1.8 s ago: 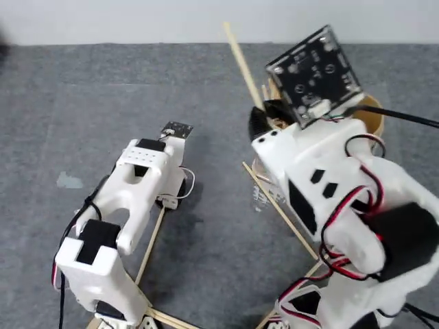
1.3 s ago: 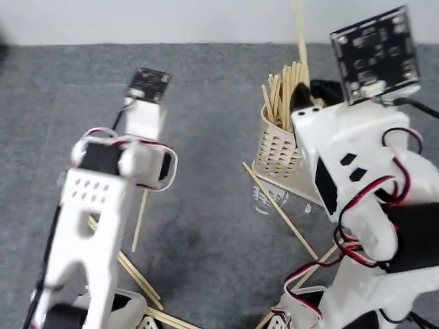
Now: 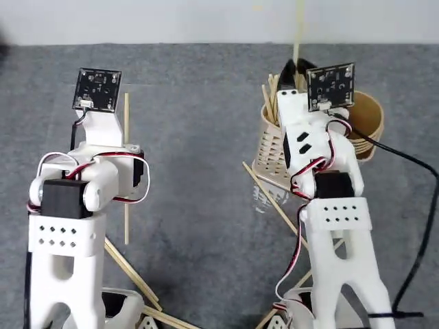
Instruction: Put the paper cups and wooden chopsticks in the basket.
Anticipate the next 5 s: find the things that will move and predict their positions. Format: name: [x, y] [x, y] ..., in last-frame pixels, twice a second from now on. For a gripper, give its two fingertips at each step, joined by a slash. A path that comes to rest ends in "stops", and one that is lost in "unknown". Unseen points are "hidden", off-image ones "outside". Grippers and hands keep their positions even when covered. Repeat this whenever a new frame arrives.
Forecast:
wooden chopstick: [296, 58] [304, 125] stops
wooden chopstick: [127, 169] [125, 136] [185, 63] [254, 49] [260, 75] [267, 101] [272, 122] stops
wooden chopstick: [280, 210] [280, 210] [280, 210] [280, 210] [280, 210] [280, 210] [280, 210] hidden hidden hidden [263, 213]
left gripper: [124, 167]/[130, 167] [119, 119]/[126, 118] [178, 51]/[187, 49] [243, 29]/[253, 30] [214, 54]/[223, 55] [186, 79]/[194, 80] [160, 103]/[167, 104] [144, 127]/[150, 127] [127, 150]/[132, 150] [124, 155]/[129, 155] [124, 155]/[129, 155]
right gripper: [291, 60]/[300, 59] [296, 103]/[307, 103] [281, 189]/[288, 188] [278, 208]/[285, 206] [277, 207]/[284, 205] [277, 206]/[284, 204] [275, 205]/[283, 203] [271, 205]/[281, 198] [266, 206]/[279, 194] [259, 202]/[268, 194] [246, 202]/[251, 197]

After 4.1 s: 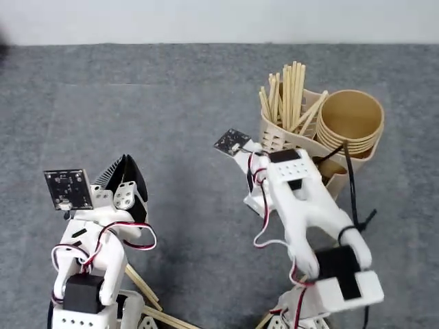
wooden chopstick: hidden [272, 210] [258, 214] [246, 200] [246, 188] [249, 191] [251, 194] stops
wooden chopstick: [119, 255] [119, 255] [119, 255] [119, 255] [119, 255] [119, 255] [119, 255] [119, 255] [119, 255] [112, 249] [114, 194]
wooden chopstick: [121, 264] [121, 264] [121, 264] [121, 264] [121, 264] [121, 264] [121, 264] [121, 264] [121, 264] [110, 257] [117, 253]
wooden chopstick: [174, 324] [174, 324] [174, 324] [174, 324] [174, 324] [174, 324] [174, 324] [174, 324] [174, 324] [169, 305] [175, 300]
wooden chopstick: [169, 317] [169, 317] [169, 317] [169, 317] [169, 317] [169, 317] [169, 317] [169, 317] [169, 317] [156, 312] [158, 315]
left gripper: [124, 155]/[129, 155] [124, 155]/[129, 155] [124, 155]/[129, 155] [121, 156]/[126, 156] [105, 159]/[111, 159] [93, 178]/[101, 176] [89, 207]/[101, 203] [86, 232]/[102, 226] [99, 245]/[115, 240] [104, 233]/[110, 231] [108, 185]/[114, 183]
right gripper: [265, 206]/[279, 193] [258, 201]/[265, 194] [241, 203]/[246, 198] [236, 194]/[242, 190] [242, 182]/[248, 179] [245, 181]/[252, 180] [247, 185]/[254, 184] [249, 188]/[255, 188] stops

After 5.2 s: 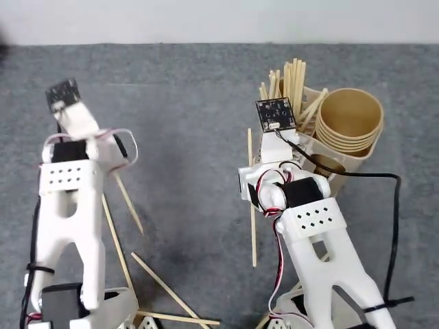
wooden chopstick: [252, 197] [263, 141] [273, 127] [283, 113] [287, 108] stops
wooden chopstick: [115, 173] [110, 143] [110, 140] [110, 137] [129, 101] [160, 43] [210, 72] [259, 101] [279, 114] stops
left gripper: [110, 166]/[115, 164] [106, 138]/[111, 136] [105, 134]/[111, 132] [105, 130]/[111, 128] [119, 86]/[125, 84] [142, 16]/[150, 13] [199, 30]/[214, 32] [256, 44]/[278, 51] [228, 80]/[247, 85] [144, 131]/[154, 131] [114, 191]/[121, 189]
right gripper: [249, 189]/[255, 188] [258, 124]/[267, 123] [275, 96]/[293, 94] [293, 68]/[318, 66] [276, 104]/[296, 102] [235, 184]/[241, 182] [235, 187]/[241, 184] stops

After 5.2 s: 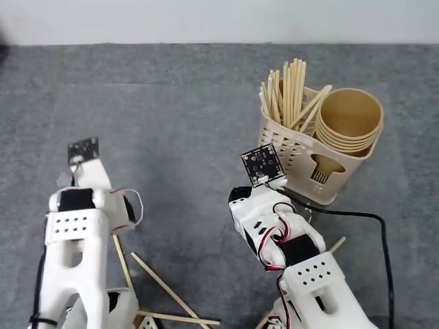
wooden chopstick: [177, 297] [177, 297] [177, 297] [177, 297] [177, 297] [177, 297] [193, 284] [208, 226] [235, 191] [259, 190] [263, 194]
left gripper: [117, 217]/[123, 216] [128, 221]/[134, 220] [74, 213]/[80, 211] [40, 210]/[46, 206] [38, 212]/[43, 208] [37, 212]/[43, 208] [37, 212]/[43, 208] [62, 214]/[68, 210] [94, 226]/[108, 223] [104, 245]/[127, 241] [107, 232]/[116, 230]
right gripper: [234, 189]/[240, 186] [234, 189]/[240, 186] [202, 235]/[207, 230] [178, 270]/[184, 262] [168, 289]/[176, 277] [165, 292]/[171, 285] [179, 276]/[184, 271] [203, 223]/[208, 220] [230, 183]/[237, 181] [254, 181]/[261, 179] [259, 184]/[266, 182]

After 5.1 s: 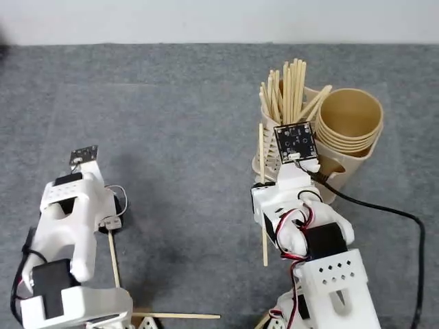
wooden chopstick: [112, 247] [121, 197] [125, 179] [127, 169] [130, 158] [149, 110] [191, 44] [271, 50] [285, 85] [285, 108] [285, 108]
wooden chopstick: [263, 195] [263, 195] [275, 158] [291, 113] [306, 67] [312, 118] [312, 118] [312, 118] [311, 117] [309, 114] [309, 114]
left gripper: [107, 228]/[113, 227] [115, 178]/[121, 177] [118, 161]/[125, 159] [121, 151]/[127, 150] [123, 142]/[129, 140] [141, 95]/[148, 93] [179, 22]/[188, 20] [266, 25]/[275, 26] [273, 50]/[294, 54] [220, 55]/[233, 56] [155, 88]/[160, 89]
right gripper: [259, 184]/[266, 183] [259, 184]/[266, 183] [270, 154]/[280, 153] [283, 117]/[297, 116] [297, 79]/[314, 78] [283, 111]/[316, 108] [240, 190]/[251, 187] [232, 211]/[238, 208] [233, 216]/[240, 213] [249, 230]/[255, 227] [285, 238]/[294, 237]

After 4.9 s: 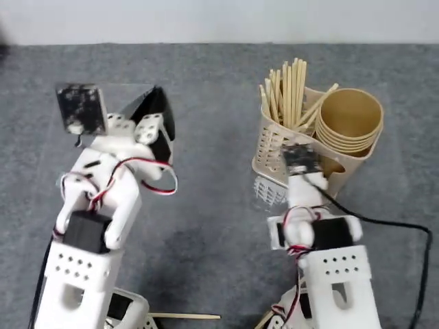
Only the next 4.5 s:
wooden chopstick: [299, 284] [299, 284] [299, 284] [299, 284] [299, 284] [297, 283] [297, 283] [297, 282] [299, 282] [311, 271]
left gripper: [155, 86]/[160, 87] [154, 94]/[159, 95] [153, 102]/[158, 102] [152, 105]/[157, 106] [152, 105]/[157, 106] [147, 104]/[152, 105] [145, 108]/[150, 108] stops
right gripper: [283, 236]/[291, 235] [296, 242]/[306, 245] [309, 247]/[321, 256] [317, 253]/[329, 263] [318, 257]/[328, 265] [319, 255]/[326, 261] [320, 254]/[325, 259] [319, 256]/[324, 261] [319, 256]/[324, 261] [335, 237]/[340, 242]

